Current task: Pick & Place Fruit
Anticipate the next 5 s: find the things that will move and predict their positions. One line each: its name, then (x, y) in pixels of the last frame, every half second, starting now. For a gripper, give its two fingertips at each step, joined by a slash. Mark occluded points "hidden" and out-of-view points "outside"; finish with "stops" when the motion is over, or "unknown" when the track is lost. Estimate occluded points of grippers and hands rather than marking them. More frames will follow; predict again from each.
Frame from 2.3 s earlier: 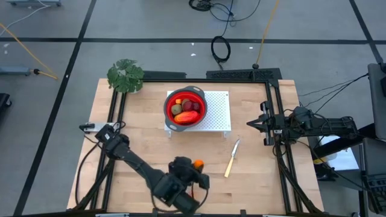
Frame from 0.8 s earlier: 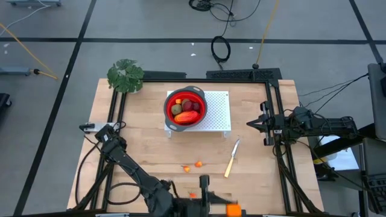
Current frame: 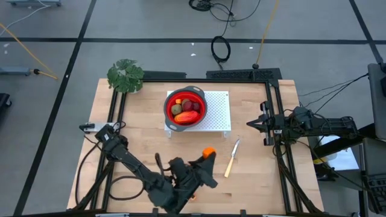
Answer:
orange tangerine: (209, 153) (223, 147) (206, 137) (189, 108) hidden hidden hidden hidden hidden hidden (183, 96)
robot's left gripper: (211, 150)/(214, 150) (226, 145)/(229, 145) (209, 136)/(212, 135) (190, 110)/(194, 109) (181, 88)/(185, 89) (182, 92)/(185, 96) (182, 91)/(184, 94) (178, 97)/(180, 101) (178, 97)/(180, 101) (176, 94)/(180, 102) (169, 100)/(177, 106)

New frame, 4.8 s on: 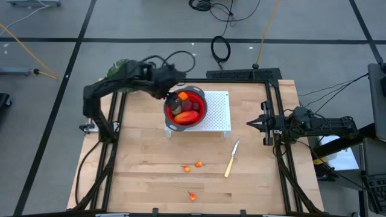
robot's left gripper: (169, 92)/(176, 99) (173, 125)/(183, 129) (186, 155)/(196, 157) (194, 170)/(205, 170) (196, 174)/(206, 171) (186, 176)/(195, 171) (183, 171)/(192, 166) (182, 171)/(190, 167) (183, 170)/(189, 167) (184, 169)/(188, 168) (203, 155)/(207, 157)

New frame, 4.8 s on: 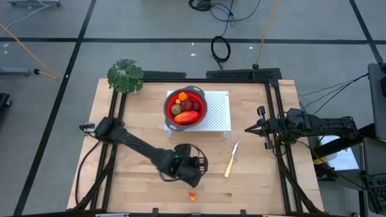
small red-orange fruit: hidden hidden (217, 155) (220, 180) (225, 163) (226, 144) (214, 115) (193, 91) hidden hidden hidden
robot's left gripper: (195, 161)/(199, 161) (211, 152)/(214, 155) (219, 151)/(222, 157) (224, 177)/(225, 185) (224, 177)/(224, 186) (230, 142)/(232, 145) (215, 115)/(218, 118) (194, 92)/(198, 93) (177, 98)/(181, 100) stops

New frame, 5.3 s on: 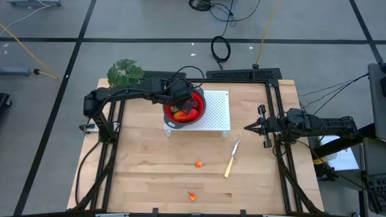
robot's left gripper: (178, 98)/(182, 101) (177, 95)/(185, 99) (190, 124)/(194, 125) (205, 146)/(206, 146) (220, 163)/(220, 163) (212, 177)/(212, 177) (203, 169)/(203, 169) (202, 163)/(203, 166) (202, 161)/(204, 170) (200, 161)/(202, 169) (198, 161)/(201, 169)

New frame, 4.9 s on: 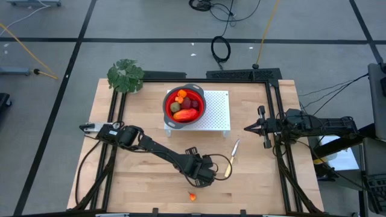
small yellow-red fruit: hidden hidden hidden (216, 163) (227, 169) (230, 179) (219, 148) (213, 137) (214, 131) (205, 114) (192, 101)
robot's left gripper: (198, 161)/(201, 169) (199, 163)/(200, 168) (202, 164)/(203, 167) (219, 158)/(220, 163) (233, 166)/(234, 172) (235, 182)/(235, 189) (223, 141)/(226, 144) (215, 133)/(216, 132) (216, 127)/(219, 129) (207, 111)/(211, 113) (186, 97)/(190, 98)

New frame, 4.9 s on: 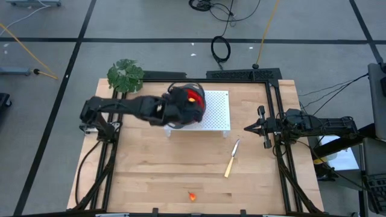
small yellow-red fruit: (192, 101) hidden hidden hidden hidden hidden (174, 99) stops
robot's left gripper: (193, 99)/(197, 100) (171, 94)/(174, 95) (172, 93)/(176, 94) (175, 97)/(179, 99) (175, 96)/(180, 99) (176, 90)/(185, 97) (190, 112)/(197, 119) (190, 142)/(195, 147) (190, 154)/(190, 155) (194, 160)/(194, 160) (194, 177)/(194, 177)
robot's right gripper: (244, 129)/(244, 129) (244, 129)/(244, 129) (244, 129)/(244, 129) (244, 129)/(244, 129) (244, 129)/(244, 129) (244, 129)/(244, 128) (244, 129)/(244, 128) (245, 133)/(245, 132) (249, 141)/(248, 140) (252, 146)/(252, 146) (249, 141)/(249, 141)

